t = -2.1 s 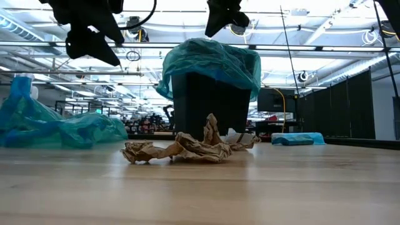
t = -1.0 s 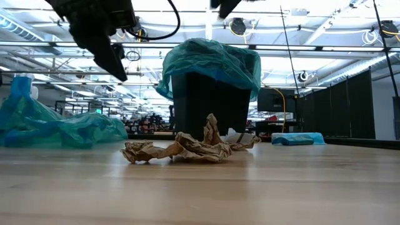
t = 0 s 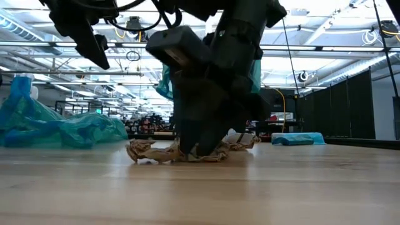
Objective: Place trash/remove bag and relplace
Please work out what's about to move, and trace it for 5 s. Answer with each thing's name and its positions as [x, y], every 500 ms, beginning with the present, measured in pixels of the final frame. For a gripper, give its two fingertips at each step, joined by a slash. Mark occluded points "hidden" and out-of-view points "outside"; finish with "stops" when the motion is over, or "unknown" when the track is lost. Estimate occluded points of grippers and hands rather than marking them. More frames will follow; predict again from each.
long crumpled brown paper: [177, 152] [202, 127] [209, 64] [204, 16] [202, 18] hidden hidden hidden hidden hidden hidden
crumpled brown paper: [220, 140] [220, 140] [220, 140] [220, 140] [220, 140] [220, 140] [220, 140] [220, 140] [219, 131] [217, 108] [218, 62]
robot's left gripper: [107, 69]/[98, 55] [107, 69]/[98, 55] [110, 68]/[102, 55] [128, 63]/[122, 49] [145, 56]/[144, 37] [146, 54]/[147, 34] [147, 52]/[142, 34] [146, 52]/[142, 33] [143, 48]/[137, 28] stops
robot's right gripper: [185, 150]/[201, 155] [220, 156]/[220, 156] [224, 49]/[224, 49] [216, 9]/[216, 9] [216, 31]/[216, 31] [228, 44]/[232, 48] [261, 17]/[264, 24] [223, 62]/[231, 70] [197, 113]/[210, 123] [209, 142]/[210, 143] [220, 50]/[220, 50]

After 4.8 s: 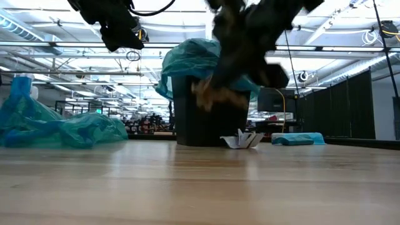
crumpled brown paper: [216, 94] [221, 14] [210, 22] hidden hidden hidden hidden hidden hidden hidden hidden
white paper scrap: [242, 140] [242, 140] [242, 140] [242, 140] [242, 140] [242, 140] [242, 140] [241, 140] [240, 137] [251, 111] [250, 39]
robot's left gripper: [142, 48]/[135, 27] [144, 46]/[137, 25] [147, 42]/[140, 21] [146, 43]/[139, 22] [146, 43]/[139, 22] [146, 43]/[140, 22] [147, 43]/[140, 21] [146, 43]/[140, 21] [146, 43]/[140, 21] [147, 42]/[141, 20] [153, 37]/[147, 15]
robot's right gripper: [211, 92]/[211, 92] outside [204, 18]/[204, 18] [203, 44]/[207, 49] [244, 26]/[250, 34] [289, 53]/[297, 58] [269, 103]/[279, 114] [249, 123]/[260, 133] [246, 133]/[246, 134] [255, 113]/[255, 113] [262, 31]/[262, 31]

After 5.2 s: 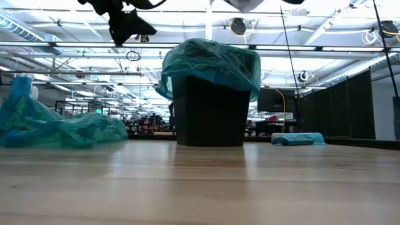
black trash bin: [211, 95] [211, 95] [211, 95] [211, 95] [211, 95] [211, 95] [211, 95] [208, 94] [204, 94] stops
blue-green plastic bin liner: [210, 66] [210, 66] [210, 66] [210, 66] [210, 66] [210, 66] [211, 65] [207, 65] [200, 64] stops
robot's left gripper: [155, 33]/[151, 9] [162, 33]/[165, 11] [162, 46]/[168, 29] [148, 65]/[154, 54] [141, 71]/[146, 62] [152, 61]/[160, 48] [152, 60]/[162, 46] [152, 58]/[162, 43] [150, 60]/[161, 46] [149, 61]/[160, 47] [147, 63]/[159, 49]
robot's right gripper: outside [225, 17]/[225, 17] [211, 32]/[215, 36] [236, 31]/[242, 36] [271, 65]/[278, 69] [261, 80]/[266, 86] [260, 72]/[260, 81] [255, 79]/[256, 84] [246, 66]/[245, 73] [257, 94]/[259, 99] [242, 91]/[243, 97]

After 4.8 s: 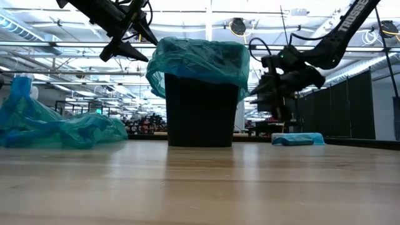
blue-green plastic bin liner: [198, 64] [198, 64] [200, 62] [199, 58] [193, 55] [190, 54] [194, 54] stops
robot's right gripper: [247, 97]/[249, 103] [245, 93]/[246, 100] [247, 89]/[247, 89] [247, 34]/[247, 34] [207, 16]/[207, 16] [180, 13]/[180, 14] [204, 29]/[205, 38] [247, 44]/[250, 50] [268, 59]/[275, 66] [274, 77]/[284, 89] [249, 36]/[252, 54]

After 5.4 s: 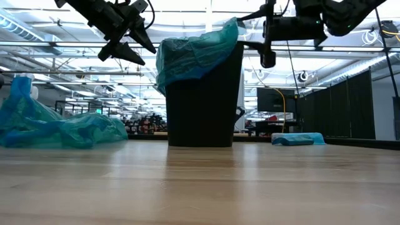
blue-green plastic bin liner: [194, 54] [191, 42] [189, 36] [193, 40] [198, 43] [199, 44] [199, 44] [199, 44] [199, 44] [199, 43] [204, 42]
robot's left gripper: [145, 64]/[156, 53] [145, 64]/[156, 53] [146, 64]/[156, 53] [145, 64]/[155, 54] [142, 67]/[152, 58] [142, 67]/[152, 58] [134, 75]/[145, 66] [141, 95]/[152, 82] [138, 101]/[144, 84] [151, 93]/[155, 75] [170, 90]/[175, 73]
robot's right gripper: [234, 22]/[234, 41] [219, 4]/[217, 23] outside outside/[216, 5] [231, 5]/[236, 24] outside/[246, 11] [253, 15]/[260, 31] [255, 15]/[262, 31] [264, 17]/[272, 32] stops

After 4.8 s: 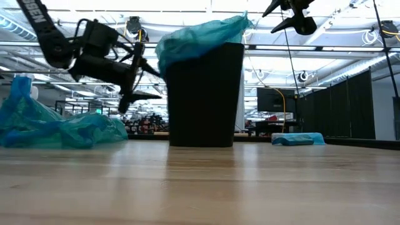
black trash bin: [203, 93] [212, 93] stops
blue-green plastic bin liner: [200, 41] [209, 43] [211, 43] [210, 42] [207, 42] stops
robot's left gripper: [162, 97]/[167, 79] [171, 88]/[175, 73] [174, 79]/[175, 72] [174, 69]/[174, 69] [169, 28]/[169, 28] [176, 11]/[176, 11] [151, 41]/[151, 41] [135, 53]/[136, 47] [148, 68]/[150, 55] [157, 64]/[158, 52] [160, 47]/[159, 34]
robot's right gripper: [262, 18]/[271, 32] [264, 19]/[273, 34] [265, 21]/[274, 35] [265, 21]/[274, 35] [258, 20]/[266, 34] [238, 13]/[244, 28] [248, 15]/[254, 30] stops

